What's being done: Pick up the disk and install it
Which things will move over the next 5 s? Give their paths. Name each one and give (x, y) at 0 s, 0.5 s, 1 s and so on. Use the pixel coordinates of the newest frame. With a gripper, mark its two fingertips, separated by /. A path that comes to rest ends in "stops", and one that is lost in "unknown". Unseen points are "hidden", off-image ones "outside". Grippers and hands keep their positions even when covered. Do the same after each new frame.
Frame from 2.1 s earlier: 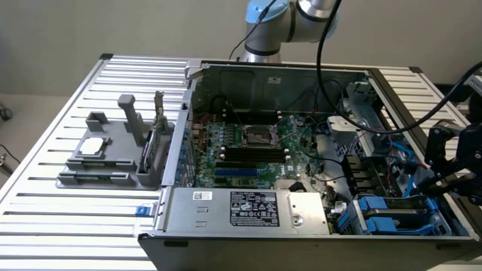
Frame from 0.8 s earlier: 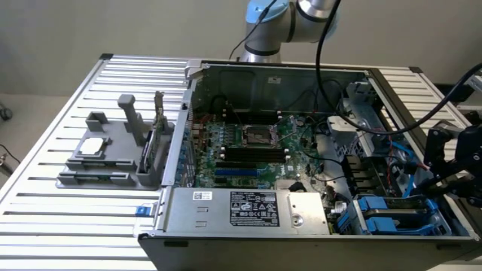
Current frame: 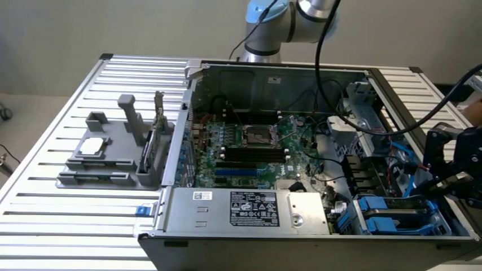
gripper: (424, 197)/(417, 190) (423, 196)/(416, 190) (423, 196)/(417, 189) (428, 191)/(421, 185) (430, 190)/(423, 183) (434, 189)/(426, 182) (437, 195)/(430, 188) (435, 197)/(428, 190) (434, 197)/(426, 190) (434, 200)/(422, 188) (432, 201)/(420, 189)

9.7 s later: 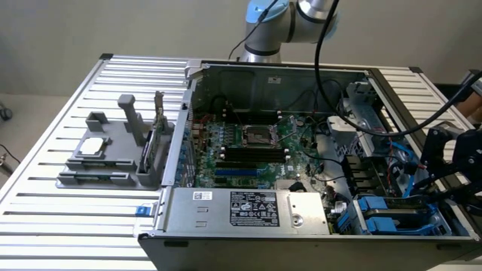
gripper: (424, 200)/(414, 188) (424, 201)/(414, 188) (421, 198)/(416, 191) (421, 197)/(416, 192) (420, 196)/(416, 192) (419, 195)/(416, 191) (418, 194)/(414, 190) (416, 193)/(413, 189) (414, 193)/(411, 189) (414, 191)/(411, 187) (416, 188)/(413, 184)

